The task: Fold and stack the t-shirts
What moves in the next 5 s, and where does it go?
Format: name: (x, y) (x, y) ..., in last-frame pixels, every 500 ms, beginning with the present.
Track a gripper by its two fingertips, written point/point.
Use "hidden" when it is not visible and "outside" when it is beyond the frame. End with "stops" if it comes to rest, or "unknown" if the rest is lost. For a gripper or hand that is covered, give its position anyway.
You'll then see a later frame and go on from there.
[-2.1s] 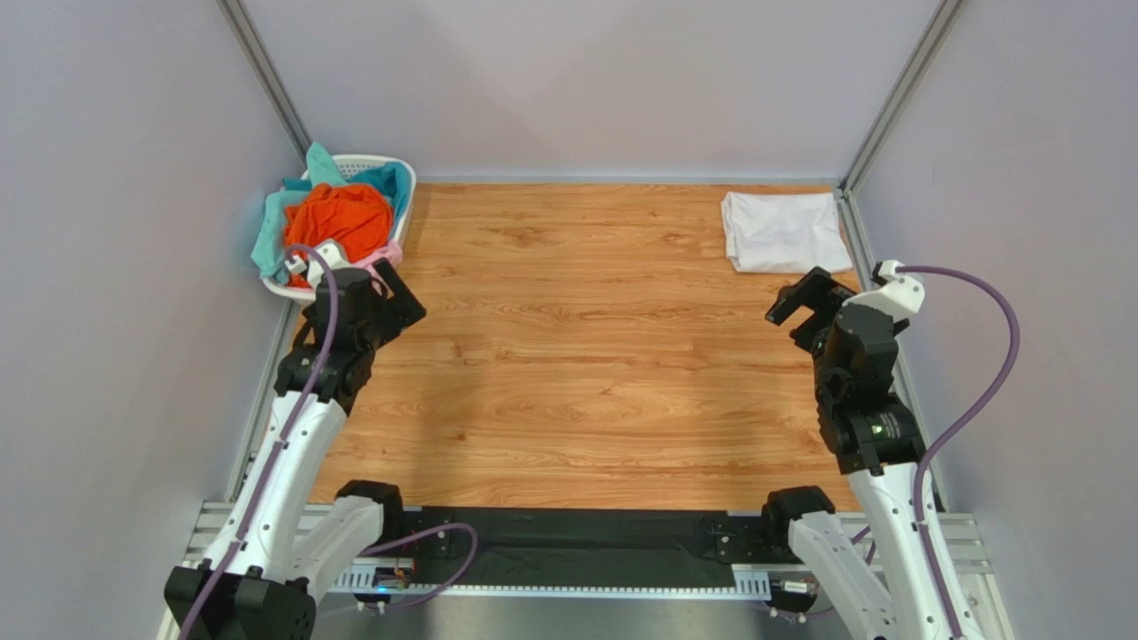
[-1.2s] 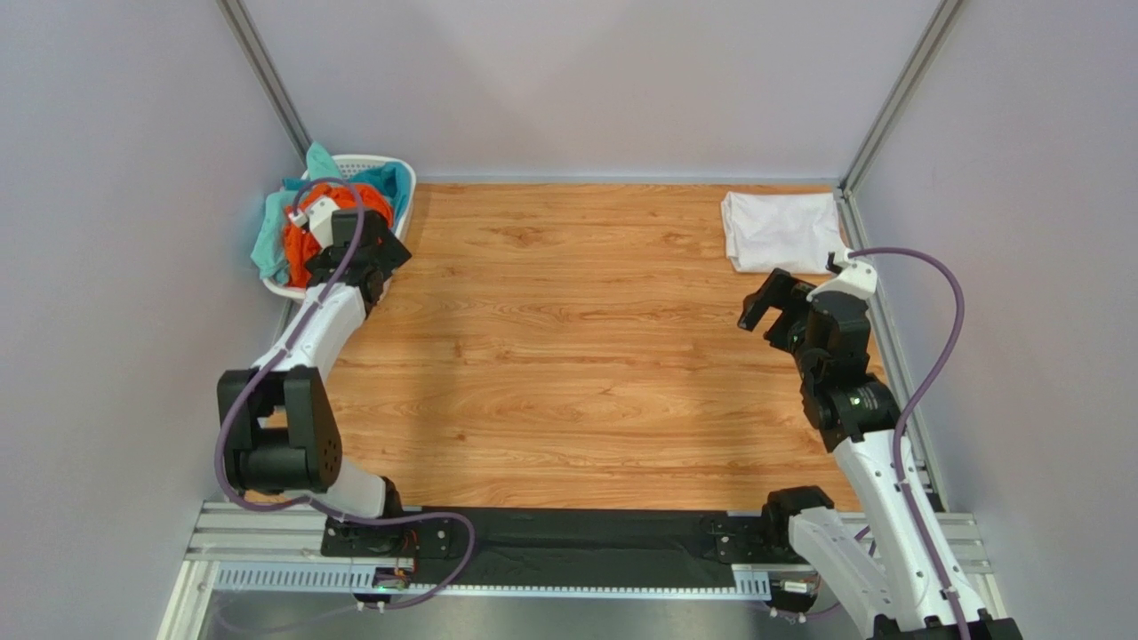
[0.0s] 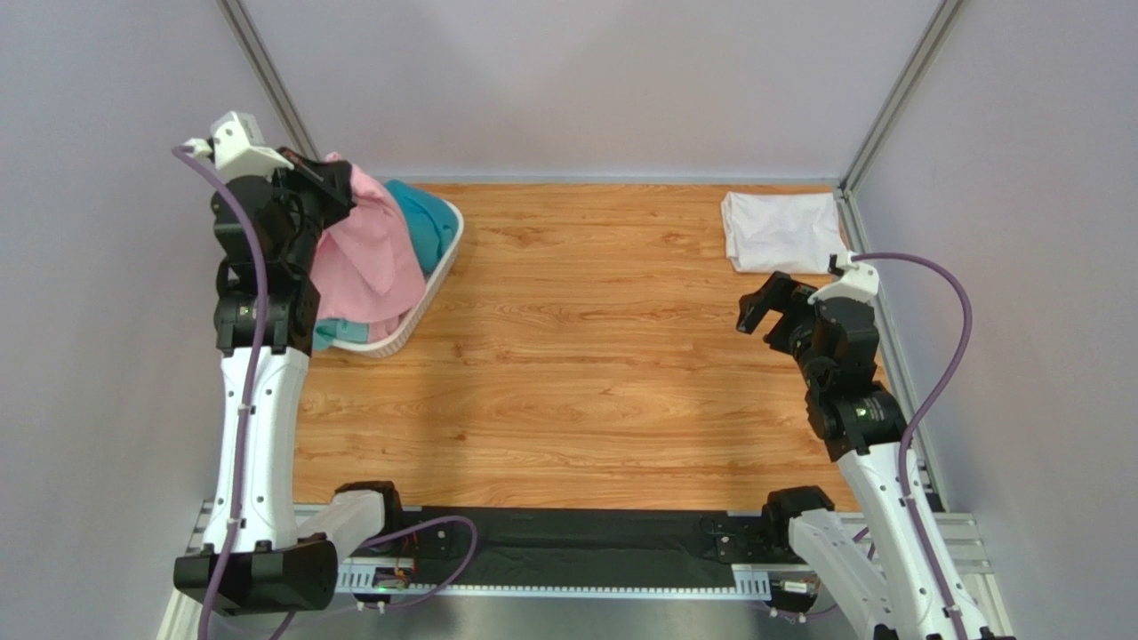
pink t-shirt: (365, 249) (387, 198) (470, 188) (568, 328) (590, 388) stops
white laundry basket: (381, 274) (393, 295) (393, 295) (393, 295) (393, 295) (389, 291) (371, 274) (345, 255) stops
teal t-shirt: (402, 242) (398, 293) (398, 288) (394, 286) (387, 281) (387, 277) (366, 260) (340, 241) stops
mint green t-shirt: (331, 316) (341, 336) (341, 336) (341, 336) (341, 336) (337, 332) (321, 314) (309, 294) stops
robot's left gripper: (345, 161)/(345, 161) (329, 83)/(329, 83) (455, 93)/(455, 93) (513, 260)/(548, 263) (496, 332)/(537, 326) (461, 366)/(502, 357) (434, 313)/(473, 293) (418, 253)/(456, 233) (459, 326)/(500, 313) (434, 418)/(474, 397) (464, 389)/(468, 386)
robot's right gripper: (744, 298)/(795, 315) (746, 297)/(797, 313) (748, 296)/(799, 312) (745, 297)/(796, 313) (736, 301)/(786, 316) (664, 336)/(710, 336) (658, 338)/(705, 337) (663, 335)/(712, 335) (656, 363)/(706, 360) (640, 410)/(688, 400) (624, 460)/(665, 434)

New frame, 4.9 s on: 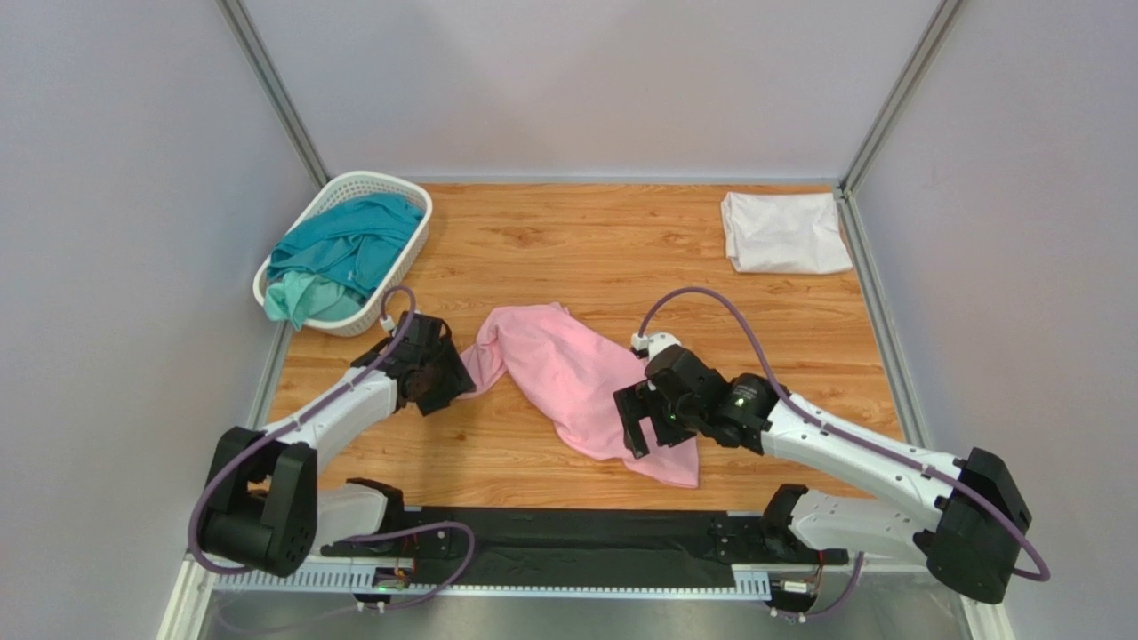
pink t-shirt: (590, 388) (590, 386) (587, 388) (542, 351) (470, 351) (416, 374) (413, 382) (413, 382) (498, 371) (551, 328) (564, 317)
robot's left gripper: (449, 401)/(473, 387) (470, 378)/(470, 378) (461, 380)/(461, 380) (416, 285)/(416, 285) (336, 244)/(336, 244) (361, 283)/(361, 283) (339, 315)/(339, 315) (332, 323)/(332, 323) (339, 317)/(339, 317) (384, 281)/(384, 281) (317, 271)/(317, 271)
robot's right gripper: (627, 443)/(672, 422) (629, 474)/(662, 450) (650, 451)/(652, 450) (686, 343)/(688, 342) (786, 280)/(789, 280) (606, 342)/(633, 333) (505, 434)/(533, 411) (519, 423)/(521, 422) (637, 341)/(637, 341) (758, 313)/(758, 313) (854, 270)/(854, 270)

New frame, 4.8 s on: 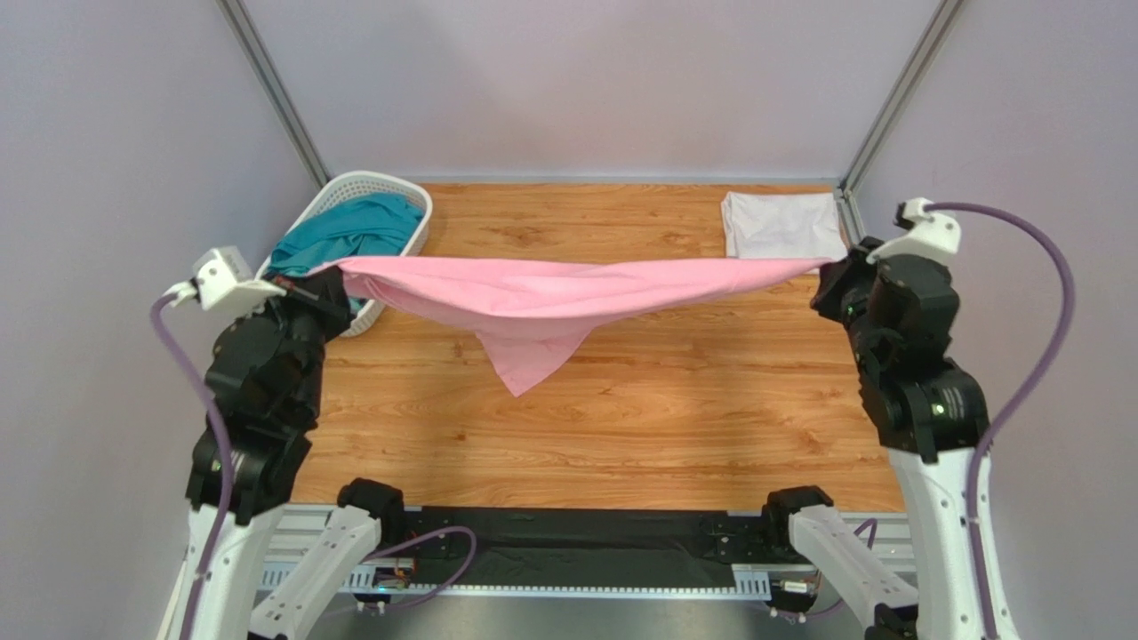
pink t-shirt: (555, 300) (585, 352) (614, 378) (622, 382) (622, 382) (622, 382) (622, 382) (622, 382) (624, 377) (620, 335) (570, 313)
robot's left gripper: (337, 264)/(337, 264) (355, 246)/(355, 246) (449, 304)/(493, 286) (520, 397)/(565, 401) (545, 433)/(581, 438) (553, 437)/(579, 440) (558, 435)/(567, 436) (560, 423)/(560, 423) (539, 350)/(539, 350) (461, 216)/(461, 216) (330, 216)/(330, 216)
robot's right gripper: (829, 267)/(829, 267) (854, 271)/(854, 271) (783, 329)/(783, 329) (776, 331)/(776, 331) (773, 333)/(773, 333) (772, 334)/(772, 334) (772, 334)/(772, 334) (773, 332)/(773, 332) (778, 317)/(778, 317) (820, 231)/(820, 231) (945, 208)/(945, 208)

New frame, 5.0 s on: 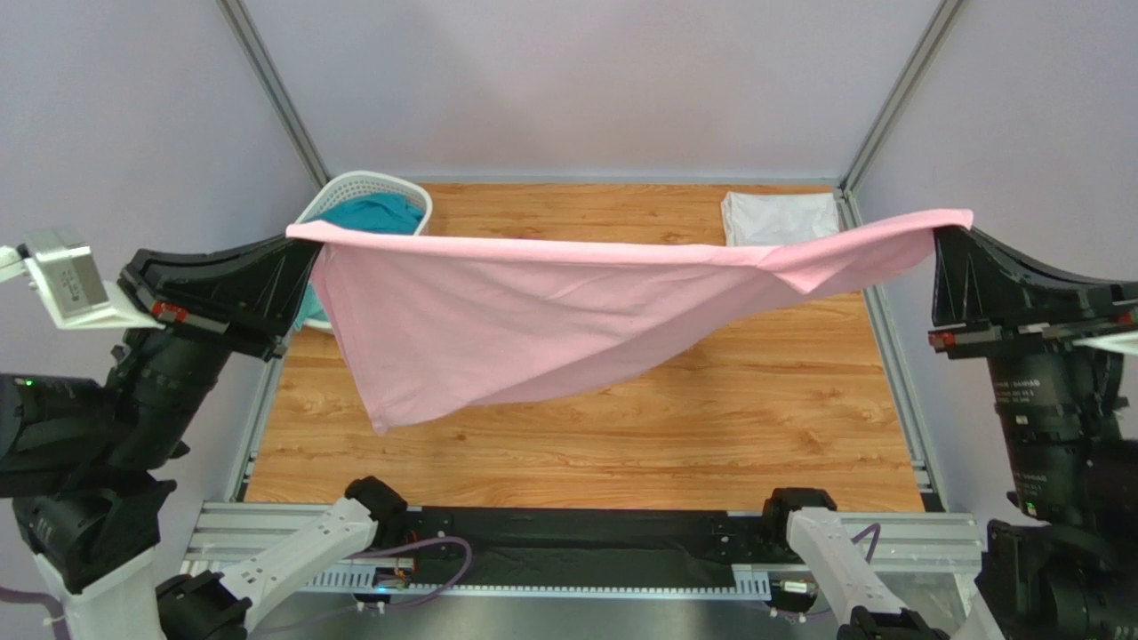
pink t-shirt: (565, 311) (613, 367) (605, 389) (601, 373) (601, 376) (597, 386) (594, 393) stops
robot's left gripper: (325, 221)/(325, 221) (414, 197)/(414, 197) (488, 269)/(488, 269) (491, 252)/(491, 252) (477, 265)/(477, 265) (461, 277)/(461, 277) (456, 287)/(456, 287) (422, 315)/(459, 306) (431, 309)/(475, 295) (428, 358)/(471, 340) (424, 365)/(468, 346)
robot's right gripper: (953, 211)/(953, 211) (853, 158)/(853, 158) (733, 245)/(733, 245) (721, 258)/(721, 258) (720, 292)/(720, 292) (728, 337)/(728, 337) (711, 383)/(711, 383) (687, 422)/(723, 429) (629, 400)/(660, 391) (623, 396)/(640, 392) (636, 390)/(638, 389)

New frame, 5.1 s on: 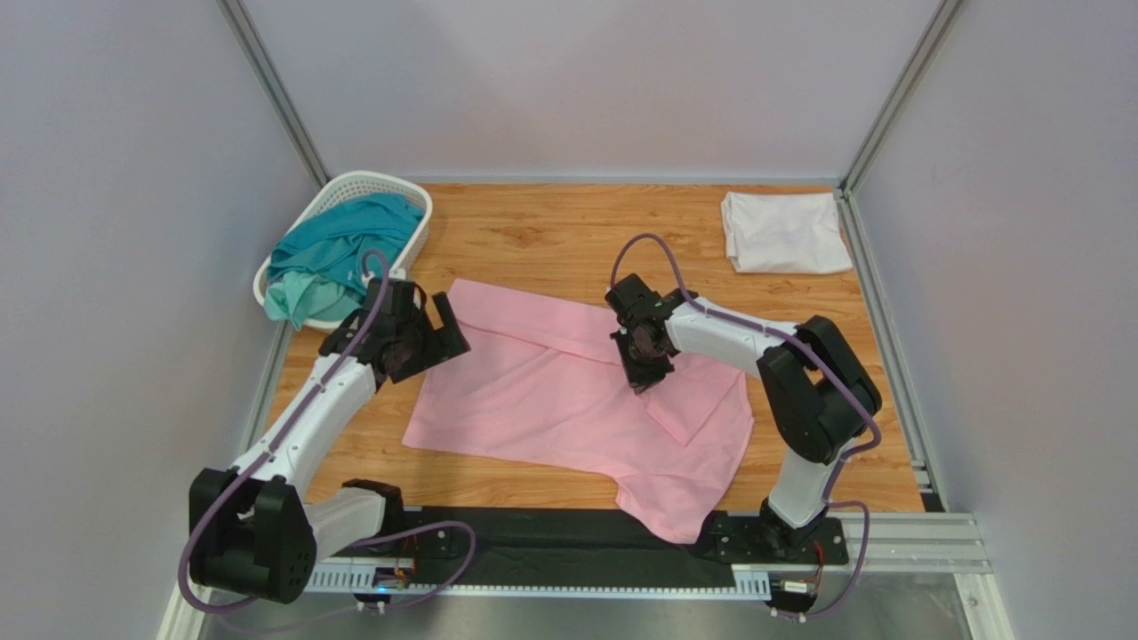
pink t-shirt: (592, 395) (591, 395) (587, 398) (587, 398) (590, 393) (594, 364) (596, 350) stops
robot's left gripper: (424, 366)/(468, 347) (424, 368)/(467, 348) (426, 364)/(469, 344) (464, 317)/(505, 300) (472, 314)/(512, 298) (471, 296)/(510, 279) (455, 297)/(497, 280) (415, 410)/(457, 386) (419, 429)/(438, 416) (423, 428)/(434, 421) (432, 417)/(432, 417)
robot's right gripper: (637, 390)/(637, 390) (621, 396)/(621, 396) (593, 397)/(637, 388) (660, 355)/(707, 363) (665, 341)/(709, 353) (668, 291)/(711, 300) (676, 287)/(722, 293) (682, 329)/(730, 338) (680, 334)/(727, 343) (676, 346)/(723, 353) (649, 406)/(699, 399)

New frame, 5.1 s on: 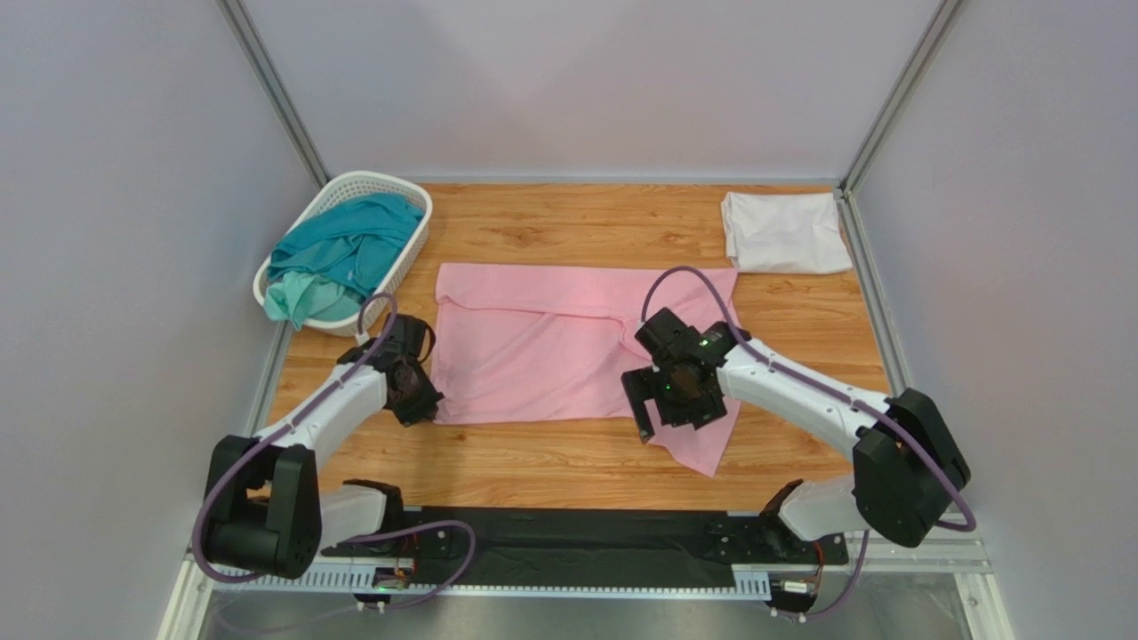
pink t-shirt: (596, 350) (596, 350) (595, 352) (591, 355) (587, 340) (589, 331) (589, 326) (589, 324) (589, 324) (581, 325) (565, 329)
robot's left gripper: (431, 416)/(431, 416) (429, 414)/(429, 414) (427, 417)/(427, 417) (424, 413)/(424, 413) (430, 373)/(430, 373) (435, 338)/(435, 338) (441, 311)/(441, 311) (424, 301)/(464, 278) (469, 280)/(508, 260) (472, 314)/(511, 295) (480, 389)/(521, 370)
robot's right gripper: (646, 439)/(694, 426) (669, 471)/(711, 457) (688, 463)/(688, 463) (690, 445)/(690, 445) (691, 372)/(691, 372) (700, 330)/(700, 330) (697, 307)/(697, 307) (684, 282)/(719, 271) (662, 330)/(711, 334) (646, 321)/(689, 333) (616, 263)/(654, 273)

